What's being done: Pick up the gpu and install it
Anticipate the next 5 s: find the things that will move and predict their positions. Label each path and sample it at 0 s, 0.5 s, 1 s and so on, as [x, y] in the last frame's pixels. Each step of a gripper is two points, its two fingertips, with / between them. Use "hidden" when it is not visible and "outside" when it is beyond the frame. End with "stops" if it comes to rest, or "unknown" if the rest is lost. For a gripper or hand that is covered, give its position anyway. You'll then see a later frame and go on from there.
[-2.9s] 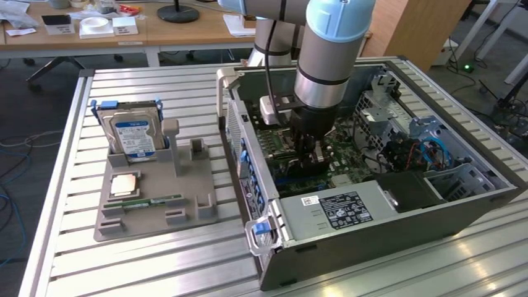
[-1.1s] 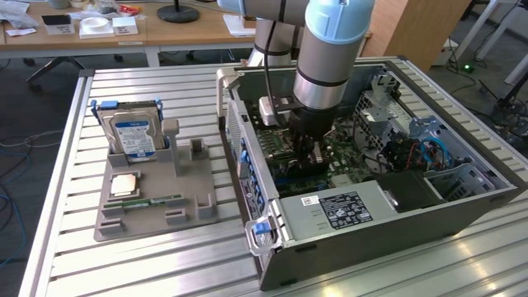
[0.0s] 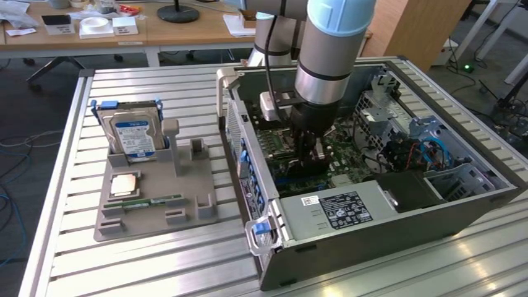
gripper: [298, 161]/[301, 170] [299, 156]/[303, 166] [301, 150]/[305, 160] [302, 145]/[307, 154] [303, 140]/[308, 150] [303, 140]/[308, 150] [303, 140]/[308, 150] [303, 140]/[308, 150] [305, 144]/[306, 147] stops

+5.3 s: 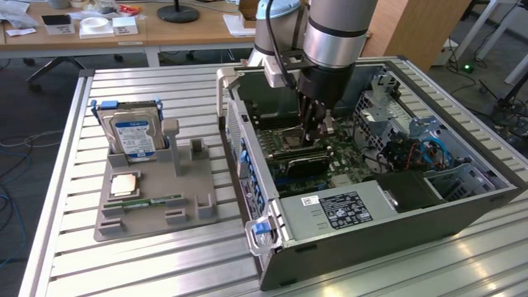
gripper: [306, 145]/[306, 145] [305, 147]/[305, 147] [304, 150]/[304, 151] [303, 154]/[303, 154] [303, 155]/[303, 155] [302, 154]/[302, 154] [301, 156]/[301, 156] stops

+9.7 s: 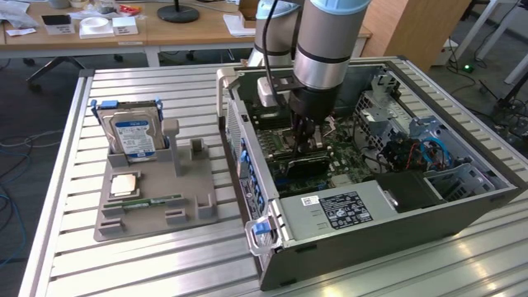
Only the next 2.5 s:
gripper: [298, 156]/[298, 156] [299, 152]/[299, 152] [301, 148]/[301, 148] [302, 143]/[302, 143] [304, 139]/[304, 139] [304, 138]/[304, 138]

